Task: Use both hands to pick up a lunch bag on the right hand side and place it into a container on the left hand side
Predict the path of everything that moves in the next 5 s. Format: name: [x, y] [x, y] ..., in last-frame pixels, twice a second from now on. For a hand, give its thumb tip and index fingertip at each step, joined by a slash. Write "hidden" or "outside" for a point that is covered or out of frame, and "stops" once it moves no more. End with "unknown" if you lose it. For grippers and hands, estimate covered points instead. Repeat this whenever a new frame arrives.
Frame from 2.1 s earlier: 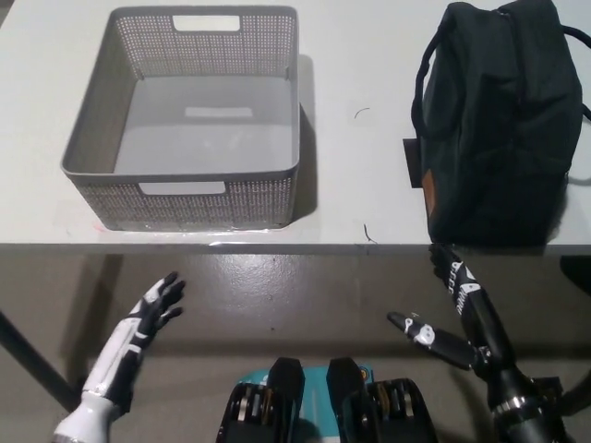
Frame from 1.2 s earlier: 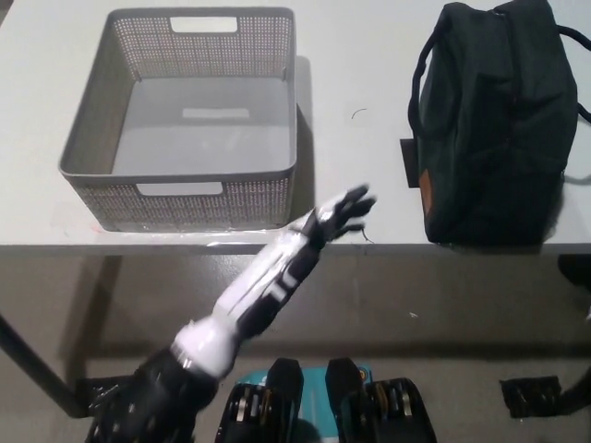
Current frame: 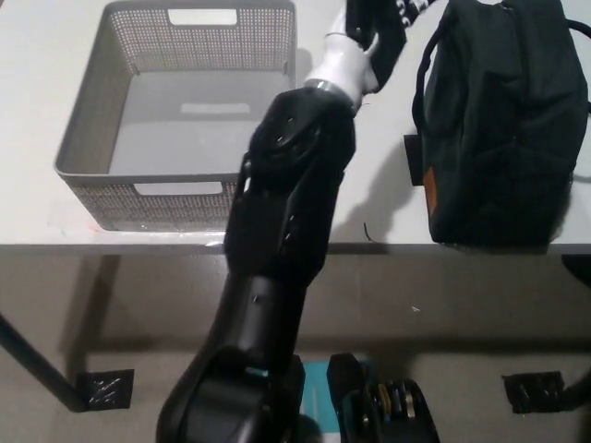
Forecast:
dark green lunch bag: [499, 126] [499, 126] [494, 123] [473, 111] [452, 106] [438, 97] [418, 79] [416, 34] [395, 7] [322, 2] [215, 5]
left robot hand: outside [380, 0]/[418, 6] [368, 11]/[390, 18] [407, 60]/[419, 71] [411, 76]/[422, 81] [395, 63]/[410, 71] [360, 39]/[383, 48] [356, 6]/[380, 17] outside outside outside
right robot hand: outside outside outside [555, 55]/[542, 69] [523, 44]/[510, 60] [503, 25]/[485, 38] [476, 0]/[456, 9] outside outside outside outside

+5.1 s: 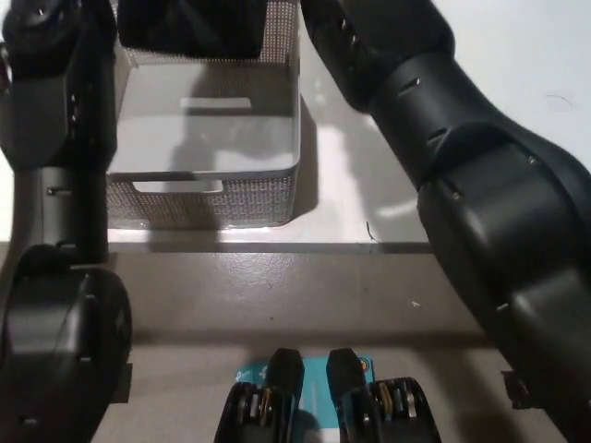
dark green lunch bag: [194, 6] [223, 35] [212, 51] [193, 60] [174, 73] [159, 76] [169, 77] [173, 80] stops
left robot hand: outside outside [113, 0]/[138, 8] [103, 0]/[122, 9] [20, 0]/[35, 3] outside [9, 18]/[46, 3] [80, 126]/[118, 104] [168, 260]/[208, 231] [226, 289]/[264, 263] [232, 327]/[260, 303]
right robot hand: outside outside [199, 0]/[229, 0] [188, 16]/[224, 0] [313, 52]/[353, 0] [478, 44]/[531, 0] [541, 124]/[586, 74] [521, 201]/[573, 110] [486, 271]/[552, 132] [363, 356]/[411, 265] [347, 386]/[390, 313]

